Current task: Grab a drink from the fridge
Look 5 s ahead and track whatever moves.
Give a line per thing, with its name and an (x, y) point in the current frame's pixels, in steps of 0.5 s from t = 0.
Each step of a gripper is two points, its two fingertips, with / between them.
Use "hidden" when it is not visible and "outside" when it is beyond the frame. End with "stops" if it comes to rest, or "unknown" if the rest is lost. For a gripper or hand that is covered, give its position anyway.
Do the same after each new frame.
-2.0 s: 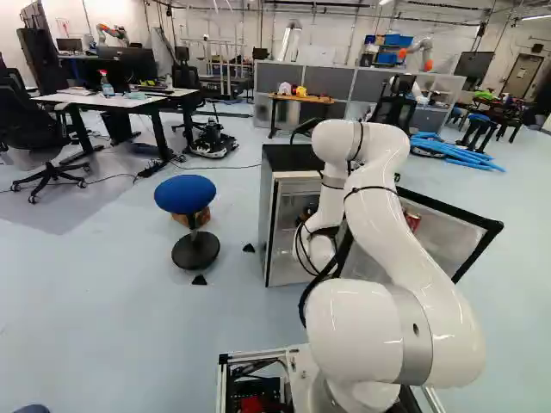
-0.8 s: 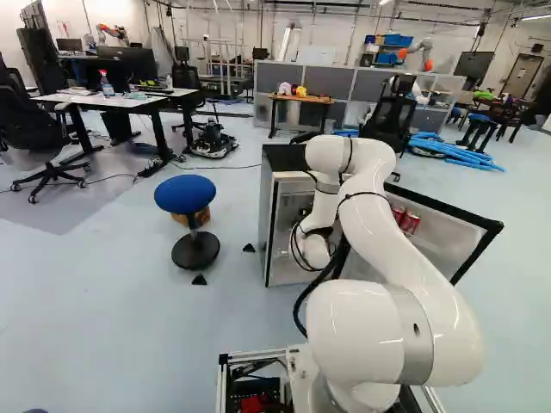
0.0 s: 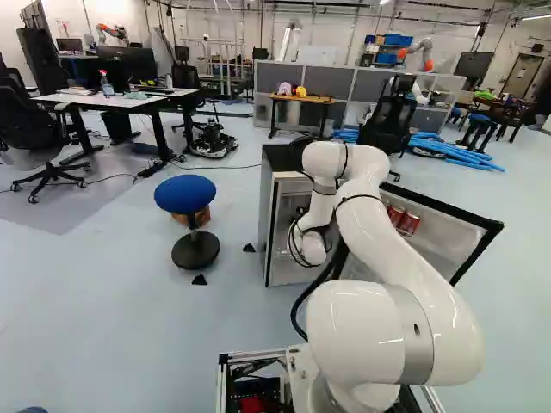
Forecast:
robot's right gripper: (296, 217)/(320, 220) (294, 216)/(318, 219) (294, 216)/(317, 219) (296, 216)/(316, 218) (296, 216)/(315, 218) (297, 216)/(314, 218) (297, 215)/(314, 217) (297, 213)/(314, 216) (296, 212)/(314, 214) stops

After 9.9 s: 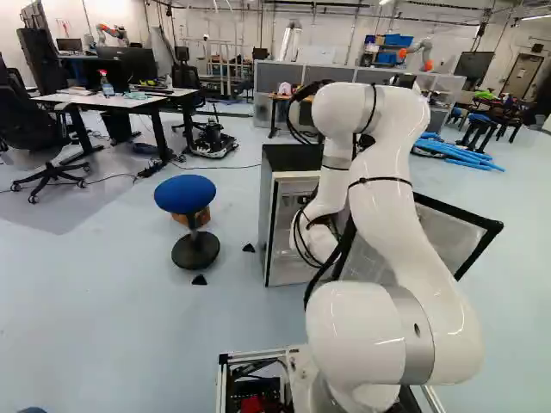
robot's right gripper: (302, 211)/(312, 212) (303, 212)/(314, 213) (308, 212)/(320, 214) (310, 208)/(322, 209) (312, 200)/(324, 201) (312, 197)/(325, 198) (313, 193)/(326, 195) (313, 189)/(326, 190) (314, 185)/(327, 187) (316, 182)/(329, 184) (317, 177)/(330, 179)

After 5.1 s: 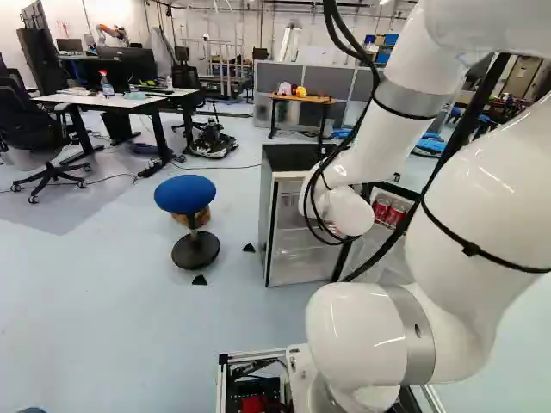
robot's right gripper: (317, 176)/(330, 178) (316, 169)/(328, 171) (312, 160)/(325, 163) (307, 150)/(320, 153) (303, 139)/(314, 141) (297, 135)/(309, 137) (295, 136)/(305, 138) (296, 137)/(307, 139) (299, 138)/(309, 139) stops

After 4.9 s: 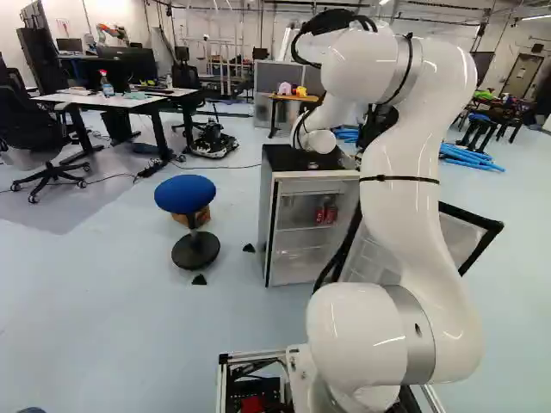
robot's right gripper: (302, 138)/(312, 139) (302, 140)/(311, 141) (300, 140)/(313, 141) (295, 140)/(321, 143) (297, 144)/(324, 147) (300, 142)/(330, 146) (307, 142)/(338, 147) (316, 150)/(348, 156) (327, 159)/(361, 167) (341, 166)/(377, 177) (356, 170)/(393, 182)

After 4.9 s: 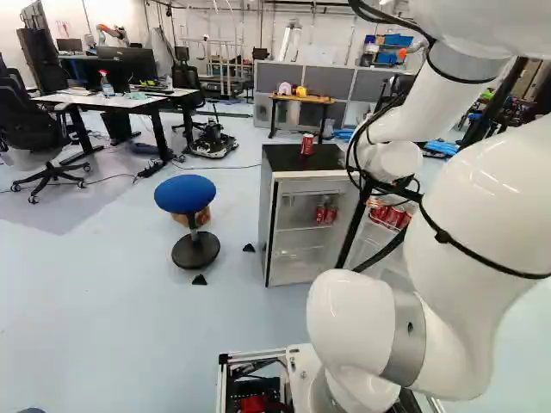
robot's right gripper: (354, 170)/(391, 181) (366, 172)/(404, 183) (377, 173)/(416, 185) (388, 175)/(427, 188) (400, 168)/(440, 180) (408, 163)/(448, 175) (412, 162)/(451, 173) (412, 163)/(450, 174) (409, 170)/(446, 182) (408, 176)/(445, 188) (410, 181)/(446, 194)

